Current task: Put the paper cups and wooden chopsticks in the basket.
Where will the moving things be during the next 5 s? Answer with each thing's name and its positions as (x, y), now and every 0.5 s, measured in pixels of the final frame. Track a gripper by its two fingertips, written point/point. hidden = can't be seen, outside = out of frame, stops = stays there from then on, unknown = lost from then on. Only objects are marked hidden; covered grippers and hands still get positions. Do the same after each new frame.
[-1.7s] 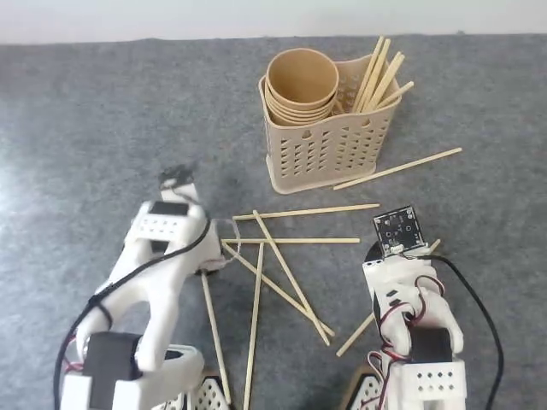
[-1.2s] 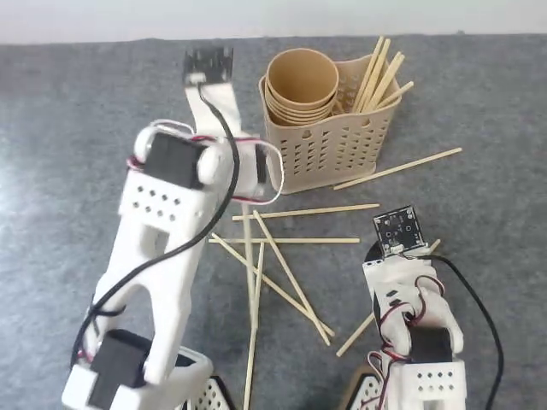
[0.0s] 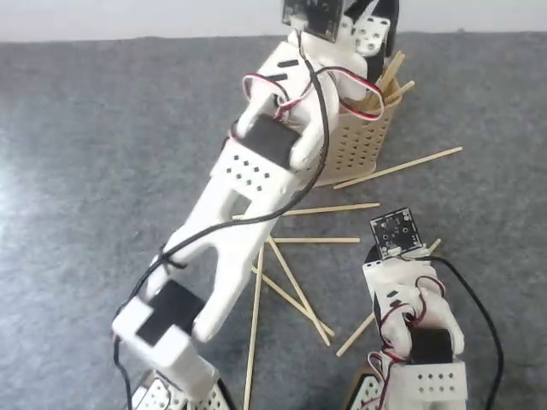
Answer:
wooden chopstick: (374, 64) (372, 89) (375, 103) stops
wooden chopstick: (253, 329) (253, 329) (253, 329) (253, 329) (253, 329) (250, 329) (254, 323) (289, 278) (327, 196) (361, 115) (367, 84)
wooden chopstick: (291, 278) (291, 278) (291, 278) (291, 278) (291, 278) (273, 285) (262, 284) (297, 230) (318, 152) (362, 82) (374, 55)
left gripper: (382, 0)/(391, 0) (382, 33)/(398, 37) (333, 97)/(383, 115) (264, 198)/(300, 202) (251, 248)/(280, 248) (251, 261)/(270, 261) (257, 259)/(267, 259) (295, 205)/(305, 206) (329, 129)/(339, 131) (373, 53)/(386, 55) (384, 20)/(398, 22)

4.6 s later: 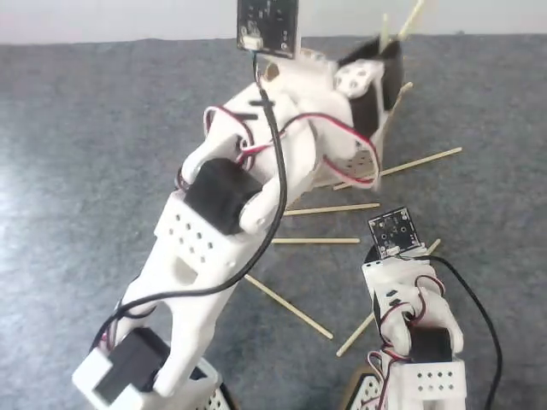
wooden chopstick: (368, 98) (367, 81) (365, 70) (362, 85) hidden hidden (350, 108) stops
wooden chopstick: (373, 68) (375, 52) (374, 44) (366, 75) (370, 119) (384, 163) (407, 208) (417, 274) (423, 313) hidden hidden
left gripper: (382, 37)/(397, 39) (385, 16)/(398, 17) (384, 5)/(397, 6) (372, 35)/(385, 38) (371, 98)/(382, 102) (366, 124)/(397, 126) (359, 125)/(423, 123) (319, 148)/(410, 147) (271, 178)/(374, 176) (213, 219)/(304, 213) (179, 242)/(258, 236)
right gripper: (375, 245)/(385, 242) (375, 245)/(385, 242) (375, 245)/(385, 242) (375, 245)/(385, 242) (375, 245)/(385, 242) (375, 245)/(385, 242) (375, 245)/(385, 242) (375, 245)/(385, 242) (381, 247)/(396, 241) (397, 251)/(421, 240) (413, 258)/(440, 241)

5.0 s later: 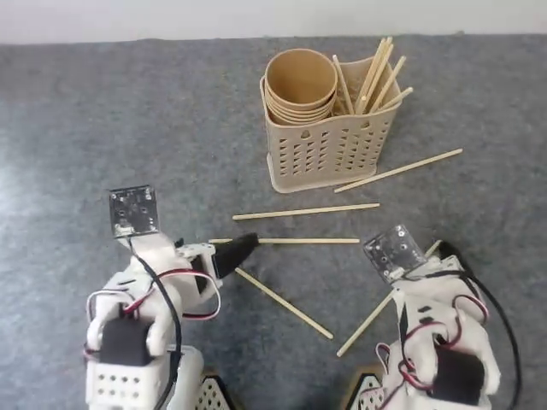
wooden chopstick: hidden (423, 313) (423, 313) (423, 313) (423, 310) (425, 273) hidden (368, 56) (386, 62) (378, 85) (360, 119)
left gripper: (179, 242)/(257, 237) (173, 264)/(235, 251) (165, 276)/(196, 268) (165, 279)/(180, 276) stops
right gripper: (414, 259)/(441, 242) (417, 260)/(442, 240) (399, 268)/(421, 249) (389, 272)/(404, 260) (389, 270)/(397, 264) (392, 228)/(399, 222) (403, 109)/(410, 103) (338, 13)/(348, 12) (375, 0)/(388, 0) (375, 33)/(390, 35) (388, 110)/(409, 98)

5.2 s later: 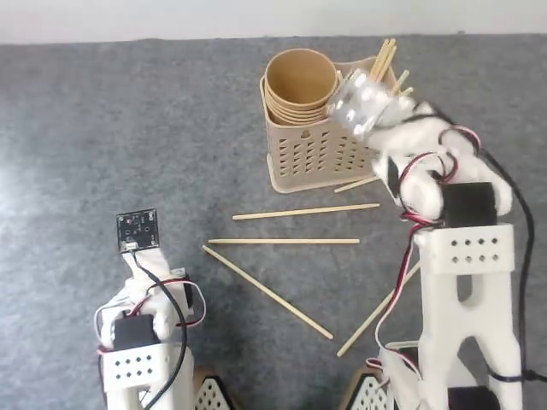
wooden chopstick: (398, 171) (398, 171) (398, 171) (398, 170) (399, 169) (399, 168) (399, 169) (397, 174) (394, 178) (391, 150) (386, 113)
wooden chopstick: (389, 297) (389, 297) (389, 297) (387, 294) (384, 290) stops
right gripper: (395, 137)/(417, 120) (407, 204)/(417, 177) (400, 215)/(408, 189) (400, 205)/(408, 175) (405, 190)/(414, 154) (407, 178)/(417, 138) (402, 180)/(410, 146) (402, 181)/(407, 159) (402, 182)/(403, 172) (394, 141)/(398, 135) (385, 90)/(391, 87)

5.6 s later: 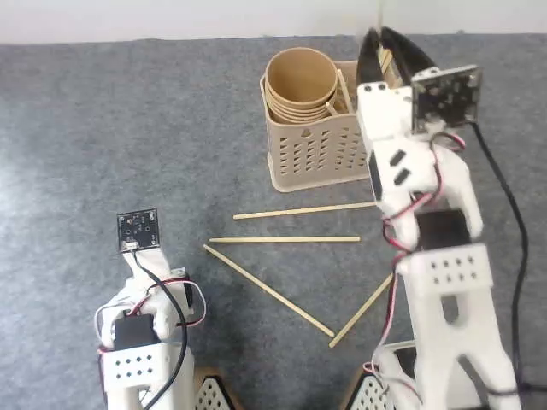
wooden chopstick: (381, 68) (358, 73) (350, 108) stops
wooden chopstick: (285, 239) (285, 239) (285, 239) (285, 239) (285, 239) (285, 239) (285, 239) (285, 243) (285, 241) (283, 222) (282, 202)
right gripper: (373, 29)/(384, 28) (355, 37)/(369, 36) (362, 74)/(392, 69) (366, 159)/(390, 141) (350, 206)/(364, 184) (333, 253)/(338, 227) (327, 241)/(331, 215) (322, 247)/(324, 234) (323, 245)/(324, 237) (328, 232)/(330, 225) (333, 220)/(336, 212)

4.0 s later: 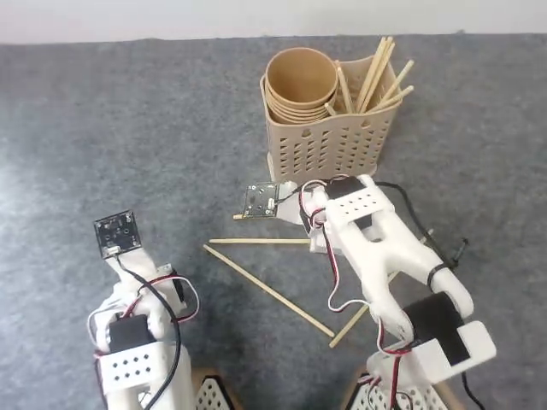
wooden chopstick: (285, 241) (283, 222) (282, 202) (288, 152) (348, 82) (370, 66) (371, 85) (372, 96) (376, 96) stops
left gripper: (160, 280)/(171, 277) (160, 280)/(171, 277) (160, 280)/(171, 277) (160, 280)/(171, 277) (160, 280)/(171, 277) (162, 278)/(173, 275) (162, 278)/(174, 274) (163, 277)/(174, 276) (163, 276)/(174, 278) (164, 275)/(174, 280) (197, 280)/(201, 289)
right gripper: (323, 245)/(324, 237) (328, 232)/(330, 225) (333, 220)/(336, 212) (339, 182)/(344, 175) (346, 71)/(355, 66) (364, 46)/(374, 45) (387, 50)/(409, 52) (390, 97)/(418, 96) (379, 171)/(406, 163) (369, 245)/(394, 229) (383, 238)/(412, 225)

